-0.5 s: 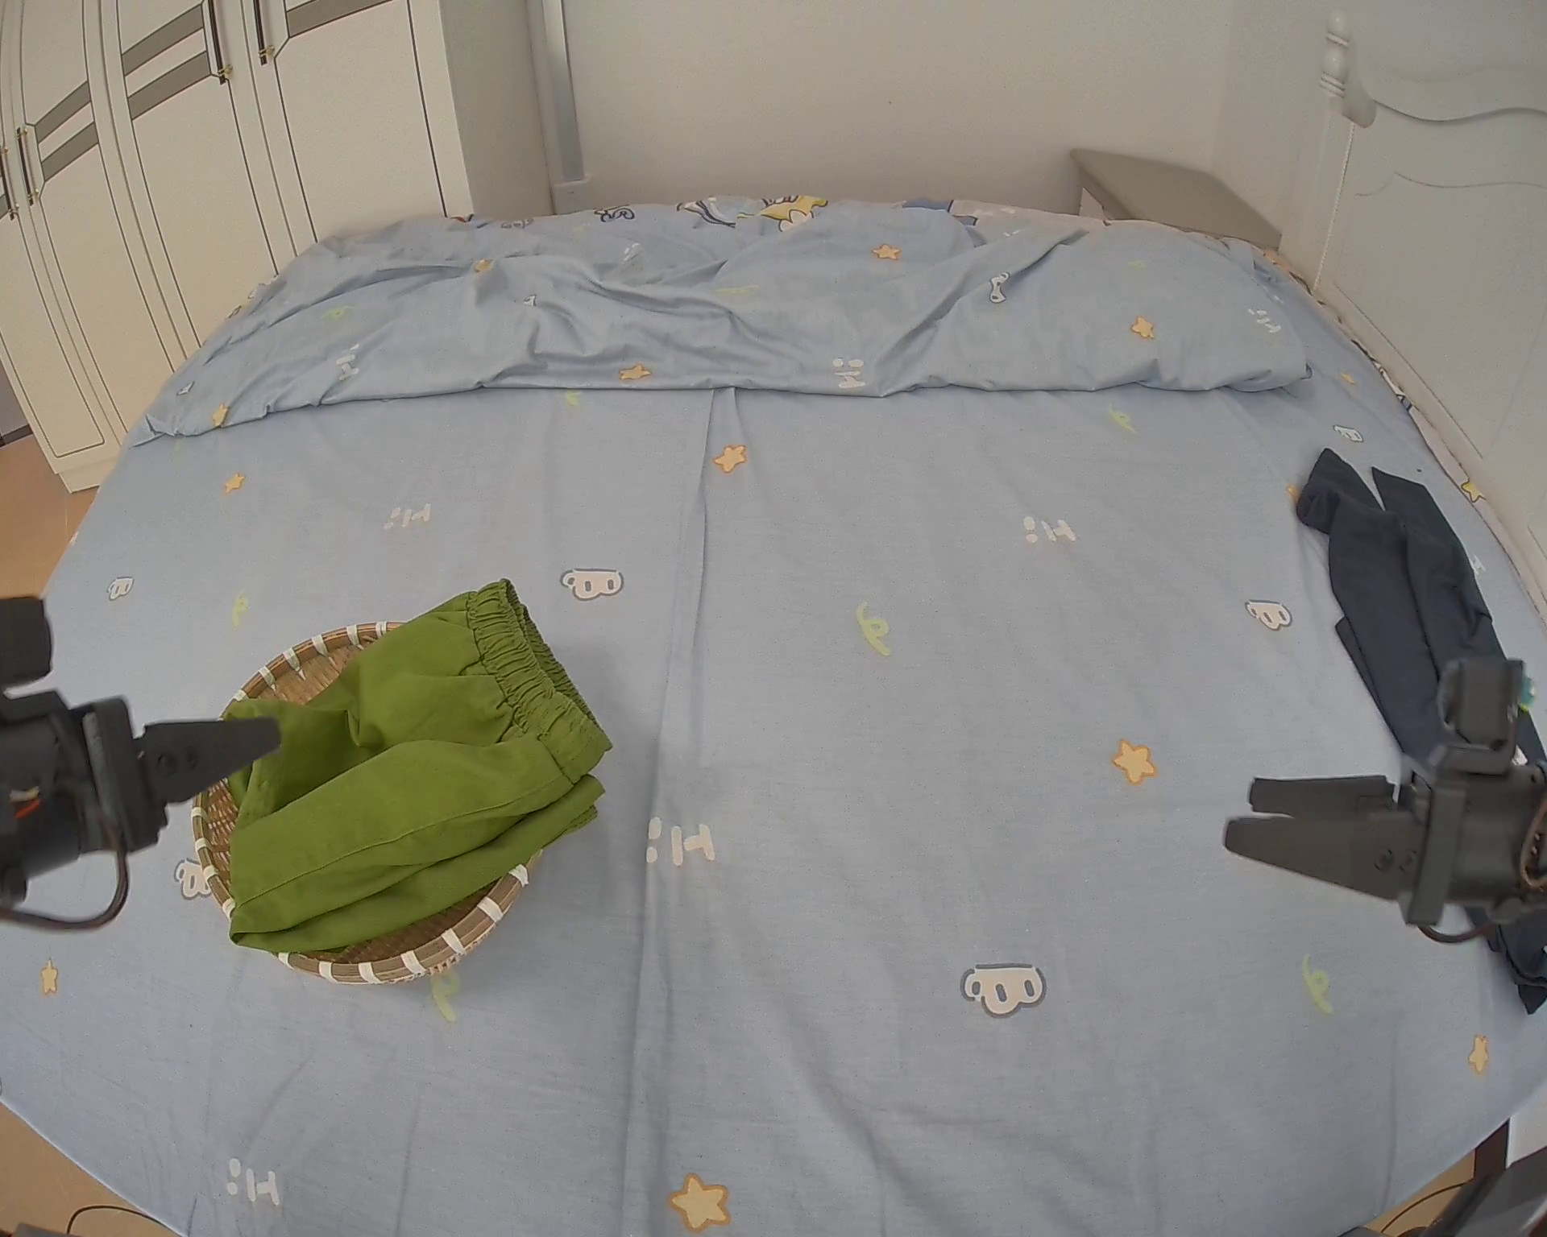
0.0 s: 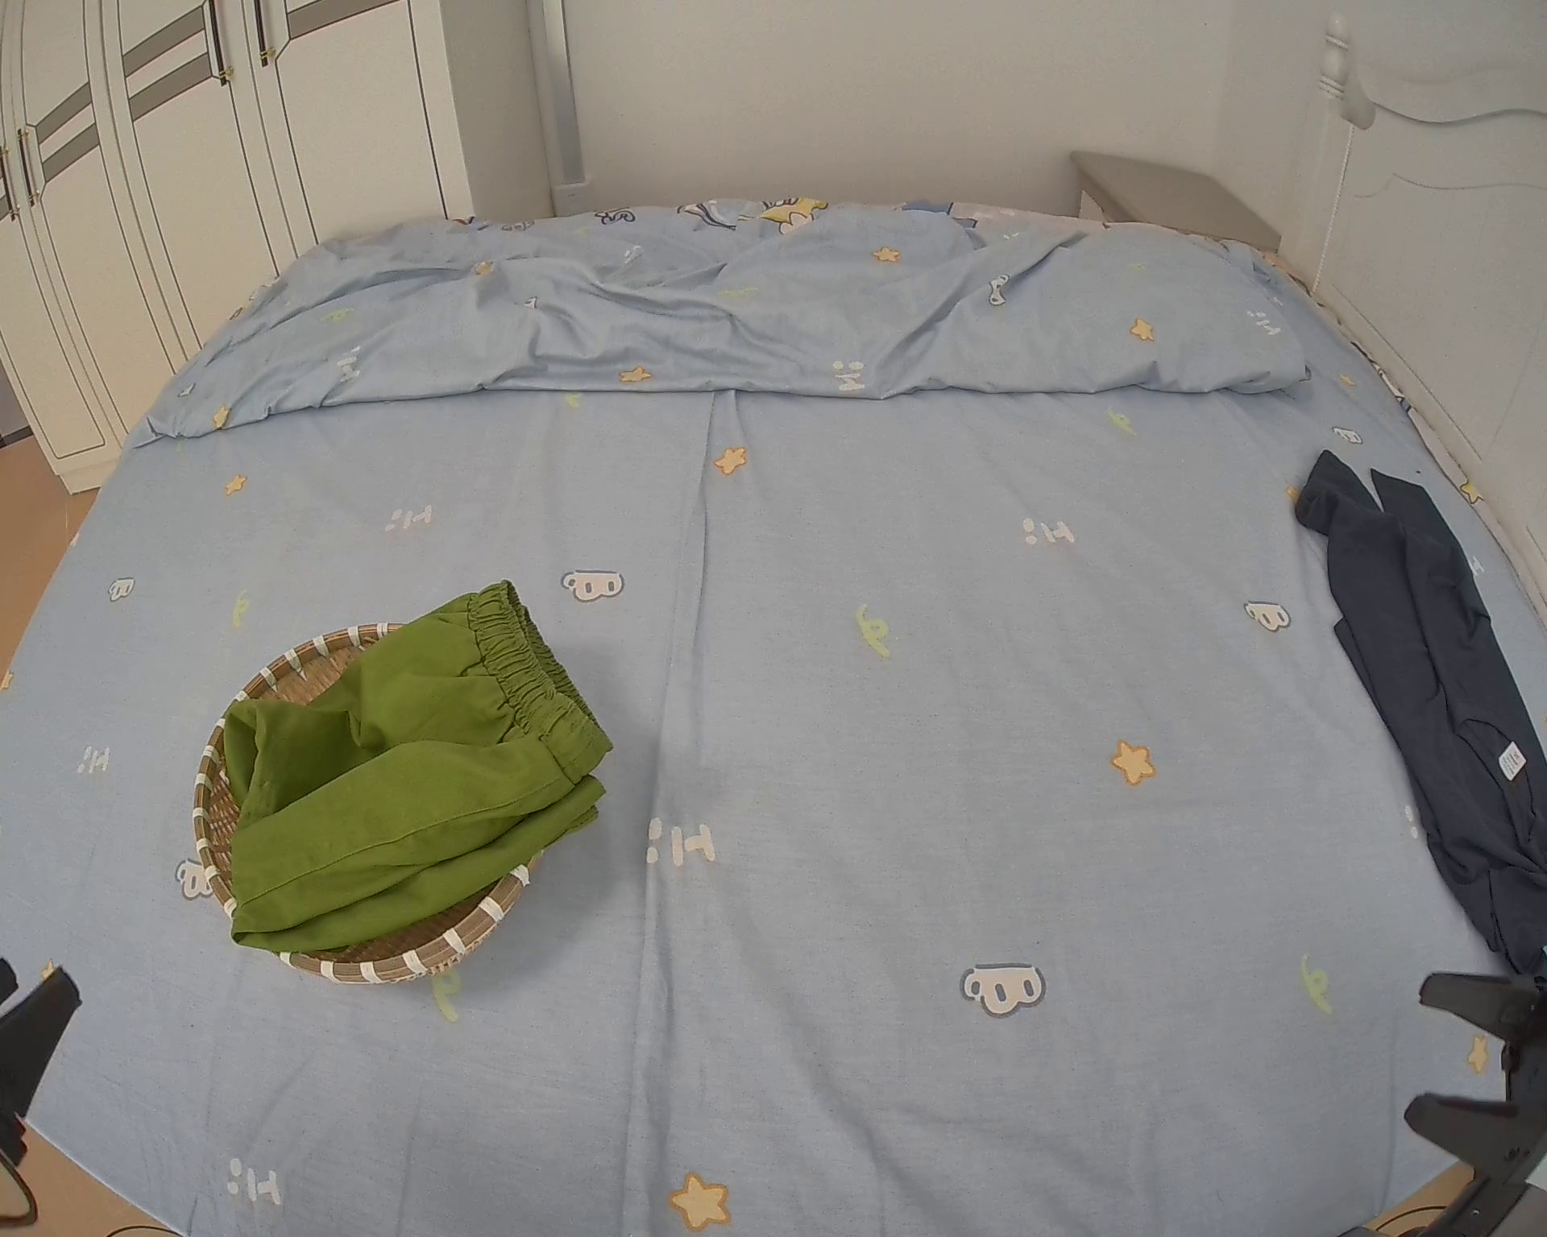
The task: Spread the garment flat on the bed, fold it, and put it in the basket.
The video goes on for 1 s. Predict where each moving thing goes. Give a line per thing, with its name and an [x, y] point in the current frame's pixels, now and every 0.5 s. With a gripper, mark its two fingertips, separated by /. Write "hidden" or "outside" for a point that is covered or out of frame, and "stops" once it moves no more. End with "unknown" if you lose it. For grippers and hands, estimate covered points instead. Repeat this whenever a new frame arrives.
robot's left gripper: [5, 949]/[60, 962] [36, 1018]/[129, 1061] [71, 1038]/[179, 1098]
robot's right gripper: [1398, 1104]/[1414, 987] [1443, 1065]/[1503, 988] [1498, 994]/outside

